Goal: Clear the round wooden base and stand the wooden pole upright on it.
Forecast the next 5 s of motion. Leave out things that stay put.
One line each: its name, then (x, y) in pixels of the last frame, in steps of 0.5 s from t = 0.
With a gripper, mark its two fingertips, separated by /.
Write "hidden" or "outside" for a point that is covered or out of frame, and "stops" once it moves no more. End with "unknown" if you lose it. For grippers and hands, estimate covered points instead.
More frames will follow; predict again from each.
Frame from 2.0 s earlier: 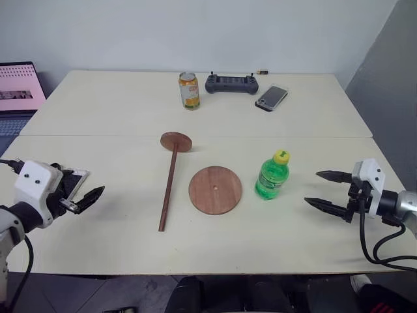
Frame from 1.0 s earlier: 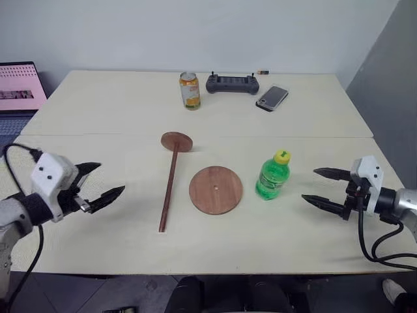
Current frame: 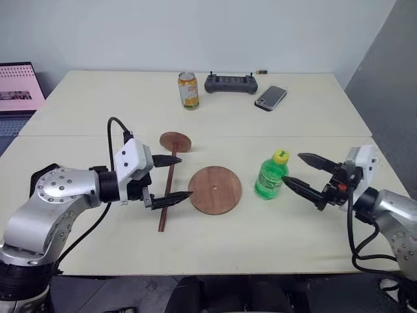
green plastic bottle with yellow cap: (272, 176) (272, 176) (271, 173) (292, 164) (334, 145) (340, 143) stops
left gripper: (182, 160)/(194, 192) (186, 161)/(197, 193) (190, 159)/(200, 191) (209, 150)/(219, 183) (234, 144)/(244, 178) (234, 148)/(244, 180) (194, 146)/(210, 172) (145, 149)/(167, 164) (159, 162)/(175, 168) (177, 165)/(183, 167) (179, 163)/(182, 165)
right gripper: (298, 155)/(281, 177) (289, 152)/(272, 169) (280, 148)/(267, 160) (304, 140)/(290, 149) (350, 124)/(335, 130) (364, 125)/(341, 130) (358, 137)/(330, 149) (310, 158)/(295, 185) (267, 173)/(260, 206) (262, 181)/(257, 217) (261, 180)/(257, 217)

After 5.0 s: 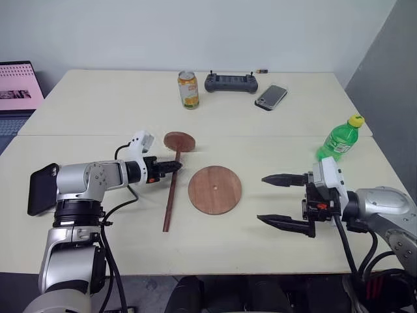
wooden pole with disc top: (175, 171) (177, 159) (192, 107) (212, 96) (223, 106) (224, 110) (226, 122) (219, 123) (174, 135) (163, 179) (159, 178)
left gripper: (179, 163)/(182, 165) (177, 153)/(180, 155) (191, 107)/(195, 110) (211, 100)/(216, 104) (221, 110)/(226, 114) (222, 113)/(227, 117) (224, 124)/(229, 128) (218, 125)/(222, 129) (174, 132)/(178, 135) (164, 171)/(168, 173) (162, 176)/(166, 179)
right gripper: (261, 180)/(257, 217) (261, 179)/(257, 216) (263, 174)/(257, 209) (265, 173)/(255, 204) (258, 183)/(248, 214) (258, 181)/(247, 212) (259, 178)/(247, 209) (257, 179)/(246, 210) (252, 181)/(243, 214) (248, 179)/(240, 214) (247, 184)/(241, 218)

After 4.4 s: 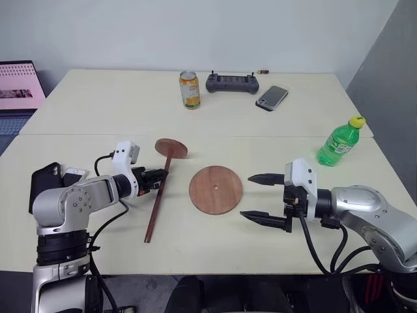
wooden pole with disc top: (164, 179) (160, 178) (155, 178) (166, 168) (189, 143) (212, 118) (227, 120) (226, 122) (222, 123) (216, 128) (212, 130)
left gripper: (165, 170)/(169, 172) (162, 175)/(166, 178) (160, 181)/(164, 183) (170, 174)/(174, 177) (193, 156)/(198, 160) (217, 137)/(221, 142) (230, 140)/(235, 145) (231, 142)/(235, 146) (226, 142)/(231, 147) (222, 147)/(227, 151) (219, 148)/(223, 153)
right gripper: (248, 179)/(240, 213) (247, 183)/(241, 217) (247, 187)/(241, 222) (248, 187)/(243, 222) (252, 182)/(245, 216) (257, 178)/(247, 210) (261, 181)/(250, 212) (261, 183)/(250, 215) stops

